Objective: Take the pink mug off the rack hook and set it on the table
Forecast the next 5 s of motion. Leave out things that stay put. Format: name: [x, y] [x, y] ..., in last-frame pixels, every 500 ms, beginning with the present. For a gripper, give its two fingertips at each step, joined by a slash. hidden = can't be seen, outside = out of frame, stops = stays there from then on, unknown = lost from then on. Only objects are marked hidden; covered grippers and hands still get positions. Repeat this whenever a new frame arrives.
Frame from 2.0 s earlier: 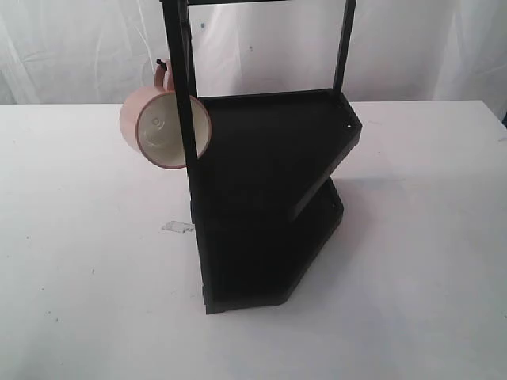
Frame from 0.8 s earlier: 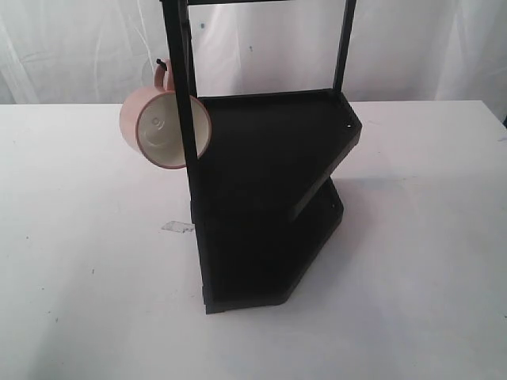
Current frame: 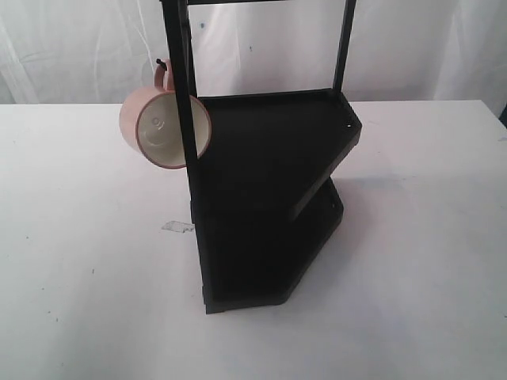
black tiered rack: [261, 174] [261, 174] [261, 174] [261, 174] [261, 174] [261, 174] [261, 174] [261, 174] [261, 174] [269, 176] [275, 178]
robot's left gripper: outside [10, 192]/[13, 193] [17, 174]/[20, 176] [51, 137]/[75, 150] [89, 134]/[121, 150] [99, 112]/[133, 125] [112, 125]/[146, 138] [107, 117]/[141, 125] [110, 117]/[135, 129] [121, 118]/[128, 121] [115, 111]/[123, 115]

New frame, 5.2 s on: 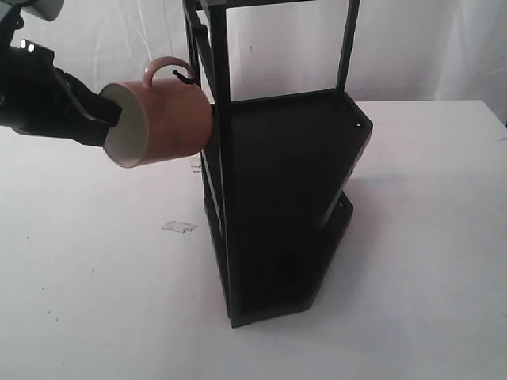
pink mug: [157, 118] [135, 123] [114, 129] [93, 135] [99, 172] [106, 210] [113, 247] [124, 227] [136, 243] [146, 245] [149, 252]
robot's left gripper: [113, 113]/[120, 116] [111, 121]/[118, 124] [86, 90]/[94, 94] [33, 113]/[41, 119] outside [33, 225]/[41, 229] [71, 235]/[78, 238] [84, 197]/[91, 200] [103, 232]/[109, 235] [113, 237]/[119, 240] [116, 243]/[122, 246]

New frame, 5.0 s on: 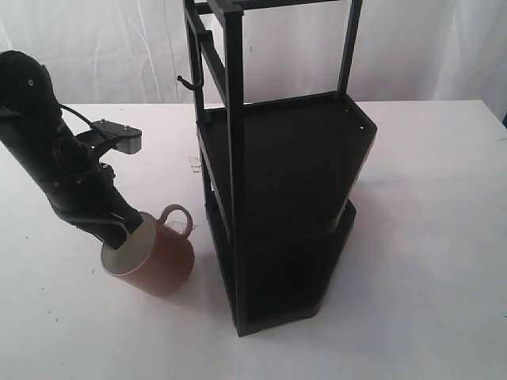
pink mug: [149, 252] [156, 253] [159, 249] [162, 245] stops
robot's left gripper: [116, 243]/[122, 246] [123, 245]/[129, 248] [117, 240]/[141, 249] [124, 177]/[148, 185] [49, 208]/[52, 210] outside outside outside outside outside outside

